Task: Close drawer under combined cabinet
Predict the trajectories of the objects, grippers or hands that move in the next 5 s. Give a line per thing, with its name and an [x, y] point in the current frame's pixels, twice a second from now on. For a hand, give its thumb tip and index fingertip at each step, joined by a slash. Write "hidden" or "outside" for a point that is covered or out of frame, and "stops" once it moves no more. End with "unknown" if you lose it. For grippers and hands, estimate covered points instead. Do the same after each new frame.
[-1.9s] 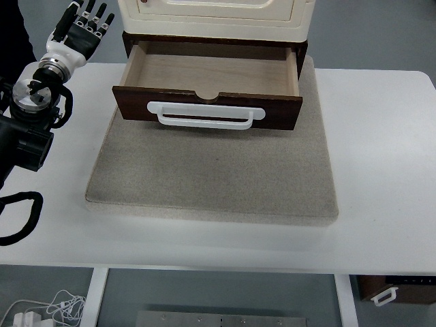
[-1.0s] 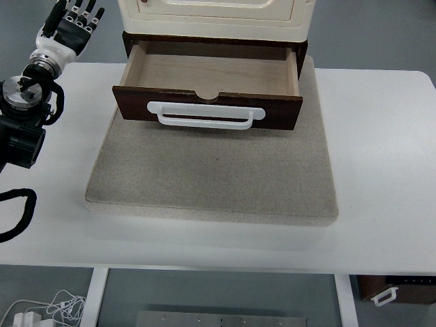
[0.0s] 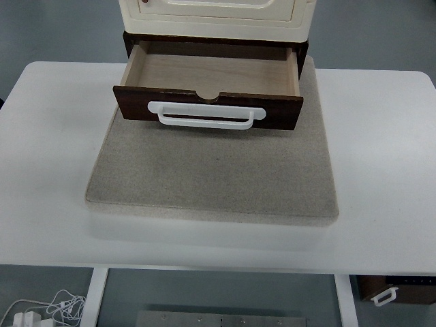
dark wooden drawer with white handle: [208, 87] [208, 87] [208, 87] [208, 87] [208, 87] [208, 87] [208, 87] [208, 87] [208, 86] [210, 79] [211, 73]
black and white robot hand: outside outside outside outside [260, 168]/[311, 105] [233, 199]/[285, 149] [201, 216]/[249, 178] [189, 203]/[232, 169] [187, 191]/[227, 157] [188, 175]/[225, 140] [189, 159]/[222, 123]

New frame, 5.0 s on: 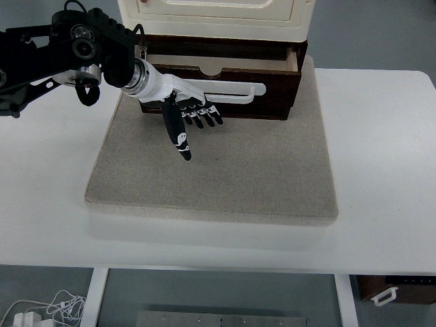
dark wooden drawer with white handle: [211, 73] [212, 68] [212, 65] [214, 62] stops
black and white robot hand: [189, 159]/[222, 123] [191, 148]/[220, 111] [192, 137]/[217, 101] [191, 130]/[213, 93] [192, 125]/[212, 87] [197, 126]/[218, 86] [203, 127]/[226, 86] [228, 119]/[262, 75] outside outside outside

